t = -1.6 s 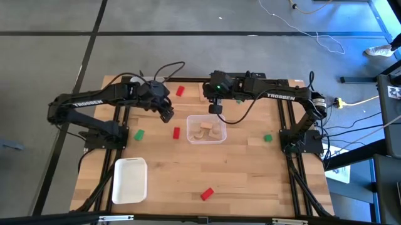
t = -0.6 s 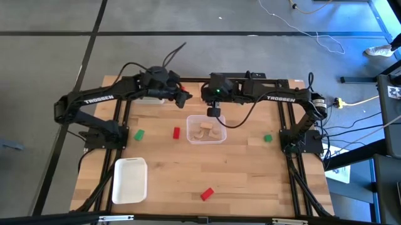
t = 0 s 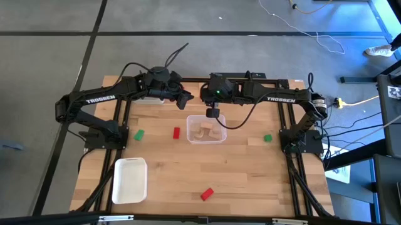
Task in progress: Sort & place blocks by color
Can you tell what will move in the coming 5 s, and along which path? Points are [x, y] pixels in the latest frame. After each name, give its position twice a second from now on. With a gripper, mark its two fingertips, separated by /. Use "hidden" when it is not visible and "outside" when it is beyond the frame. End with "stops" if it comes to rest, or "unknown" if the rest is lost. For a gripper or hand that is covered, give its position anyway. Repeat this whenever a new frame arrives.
robot's left gripper: [191, 94]/[194, 97] [191, 94]/[194, 97] [191, 92]/[193, 95] [191, 92]/[193, 95] [190, 92]/[193, 95] [190, 92]/[193, 95] [189, 96]/[191, 99] [190, 99]/[191, 107] [188, 93]/[191, 103] stops

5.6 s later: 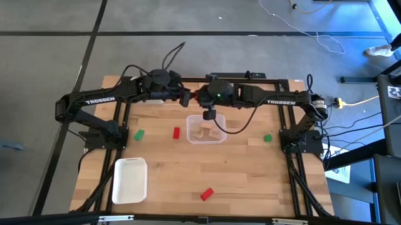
small red block: [195, 95] [194, 95] [192, 93] [191, 91] [189, 88] hidden hidden hidden [155, 97] stops
robot's left gripper: [191, 91]/[196, 94] [194, 93]/[200, 97] [195, 90]/[202, 95] [197, 91]/[200, 94] [193, 88]/[196, 91] [169, 78]/[173, 80] [148, 79]/[153, 80] [151, 85]/[156, 87] [152, 88]/[158, 90] [161, 90]/[167, 93] [167, 113]/[173, 116]
robot's right gripper: [195, 98]/[195, 92] [195, 97]/[195, 91] [195, 97]/[195, 91] [195, 98]/[195, 91] [195, 94]/[196, 86] [205, 81]/[207, 73] [213, 92]/[214, 84] [215, 96]/[216, 88] stops

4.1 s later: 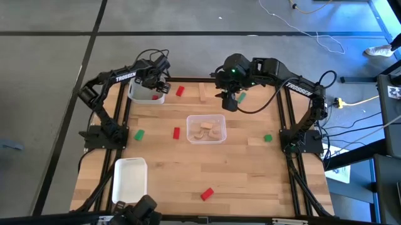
robot's left gripper: [153, 88]/[159, 90] [163, 94]/[168, 97] [167, 116]/[173, 119] [170, 126]/[177, 128] [174, 131]/[181, 134] [175, 135]/[176, 142] [173, 131]/[172, 138] [180, 128]/[181, 135] [181, 128]/[181, 135] [175, 128]/[176, 135] [167, 127]/[169, 133]

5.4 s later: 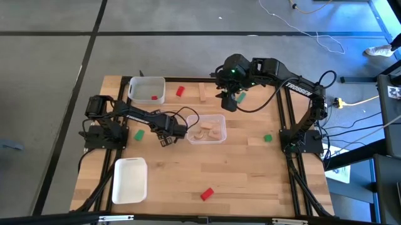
robot's left gripper: [160, 125]/[162, 131] [164, 127]/[170, 130] [165, 124]/[165, 131] [161, 130]/[158, 136] [167, 129]/[164, 135] [167, 129]/[162, 134] [166, 129]/[162, 134] [165, 130]/[161, 135] [164, 130]/[161, 135] [163, 131]/[161, 135] [167, 127]/[166, 131]

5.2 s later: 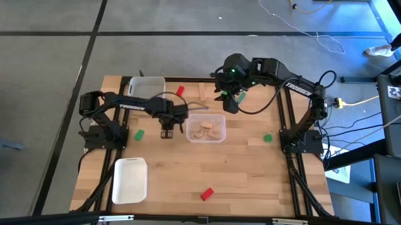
red rectangular block: hidden hidden [152, 87] [152, 93] stops
robot's left gripper: [171, 121]/[171, 126] [170, 92]/[171, 96] [155, 85]/[158, 87] [153, 90]/[156, 93] [152, 90]/[157, 94] [162, 85]/[167, 88] [175, 74]/[178, 80] [176, 72]/[179, 79] stops
robot's right gripper: [215, 100]/[214, 93] [215, 100]/[215, 93] [215, 100]/[215, 93] [214, 100]/[214, 93] [215, 100]/[215, 93] [214, 100]/[215, 93] [212, 94]/[215, 88] [224, 88]/[228, 83] [224, 93]/[227, 89] [223, 96]/[226, 91] [223, 93]/[224, 89]

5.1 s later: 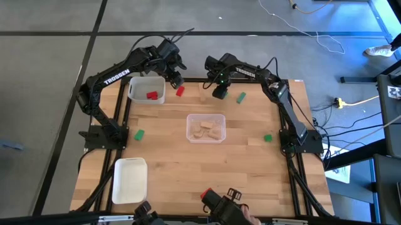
robot's right gripper: [223, 93]/[224, 89] [223, 90]/[224, 87] [222, 90]/[224, 87] [221, 94]/[225, 88] [223, 96]/[227, 90] [222, 97]/[226, 92] [222, 97]/[226, 91] [223, 99]/[227, 94] [223, 99]/[226, 94] [221, 94]/[224, 89] [221, 84]/[223, 78]

